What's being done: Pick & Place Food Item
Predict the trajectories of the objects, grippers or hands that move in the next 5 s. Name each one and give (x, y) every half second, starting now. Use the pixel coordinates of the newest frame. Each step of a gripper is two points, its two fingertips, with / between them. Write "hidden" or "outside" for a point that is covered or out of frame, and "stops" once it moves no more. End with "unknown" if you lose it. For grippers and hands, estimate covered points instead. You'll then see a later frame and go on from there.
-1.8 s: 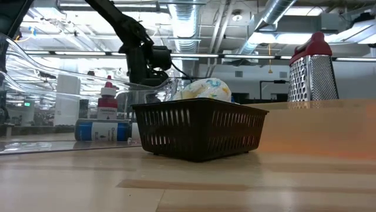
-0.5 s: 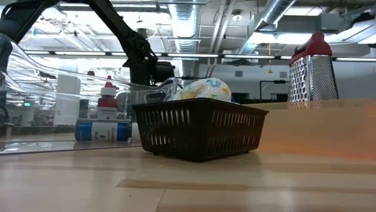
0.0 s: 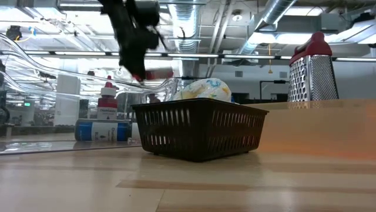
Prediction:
orange squeeze bottle: (153, 74) (138, 38) (105, 65) (78, 95) (72, 132) stops
robot's left gripper: (142, 81)/(144, 79) (122, 48)/(123, 42) (74, 76)/(74, 69) (59, 99)/(59, 91) (82, 42)/(79, 21) (171, 15)/outside (172, 37)/(172, 29) outside outside outside outside
robot's right gripper: outside outside outside outside outside outside outside (231, 59)/(245, 60) (219, 93)/(234, 96) (223, 111)/(236, 111) (224, 111)/(230, 111)

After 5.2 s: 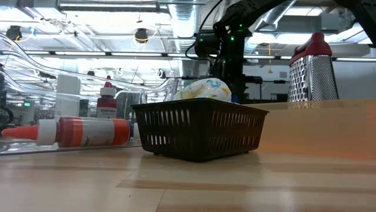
blue squeeze bottle: (231, 117) (231, 117) (231, 117) (231, 117) (230, 116) (216, 98) (157, 41) (126, 75) (121, 113) (113, 131) (113, 131)
robot's right gripper: (226, 110)/(229, 110) (222, 92)/(225, 92) (226, 100)/(241, 101) (225, 109)/(240, 111) (227, 111)/(236, 112) (219, 96)/(225, 97) (159, 18)/(167, 28) (129, 51)/(140, 58) (142, 56)/(166, 68) outside/(285, 2) outside

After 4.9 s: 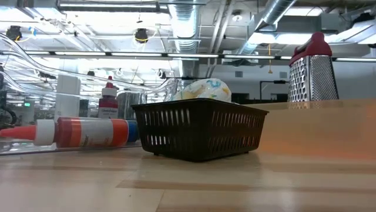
robot's right gripper: outside outside outside outside outside outside outside outside outside outside (184, 12)/(190, 23)

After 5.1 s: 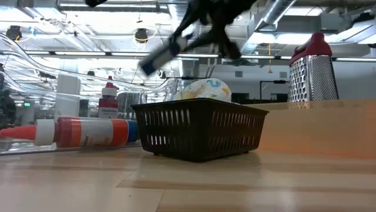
orange squeeze bottle: (69, 132) (69, 132) (69, 132) (69, 132) (73, 132) (76, 132) (62, 132) (67, 132) (114, 131) stops
blue squeeze bottle: (113, 131) (113, 131) (113, 131) (113, 131) (115, 131) (117, 131) (101, 130) (99, 130) hidden hidden hidden
dark bottle with blue tip: (164, 55) (163, 68) (161, 80) (160, 92) (161, 93) (162, 93) (141, 102) (137, 104) (175, 104) stops
clear plastic bin: (76, 104) (76, 104) (76, 104) (76, 104) (78, 103) (79, 103) (68, 104) (68, 105) (100, 110) stops
robot's left gripper: outside outside (68, 3)/outside outside outside outside outside outside (22, 117)/(26, 100) outside outside
robot's right gripper: (174, 33)/(180, 44) (145, 57)/(154, 67) (146, 38)/(158, 53) outside/(189, 3) outside outside outside outside outside outside outside

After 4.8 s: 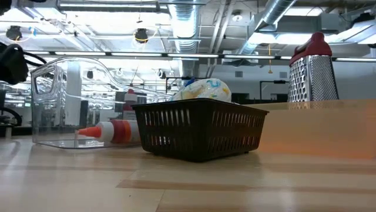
red snack package: hidden hidden hidden hidden hidden (148, 3) (196, 1) (195, 1) (178, 2) (184, 1) (189, 2)

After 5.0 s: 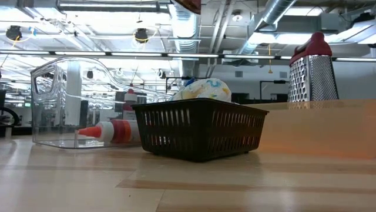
orange squeeze bottle: (115, 131) (115, 131) (115, 131) (115, 131) (115, 131) (115, 131) (115, 131) (115, 131) (115, 131) (125, 132) (127, 132)
clear plastic bin: (100, 110) (100, 110) (100, 110) (100, 110) (100, 110) (100, 110) (100, 110) (100, 110) (100, 110) (108, 108) (109, 108)
red snack package: (187, 1) (217, 15) (244, 38) (265, 79) (286, 119) (300, 146) stops
robot's left gripper: outside outside outside outside outside (89, 30)/(89, 22) (81, 54)/(81, 54) (82, 106)/(82, 106) (98, 111)/(98, 111) (113, 115)/(113, 115) (117, 115)/(117, 115)
robot's right gripper: outside outside (246, 22)/(246, 22) (271, 80)/(271, 80) (250, 80)/(253, 86) (237, 34)/(241, 46) (272, 20)/(274, 28) (276, 17)/(278, 23) (291, 10)/(293, 16) (292, 8)/(294, 14) (291, 7)/(293, 13)

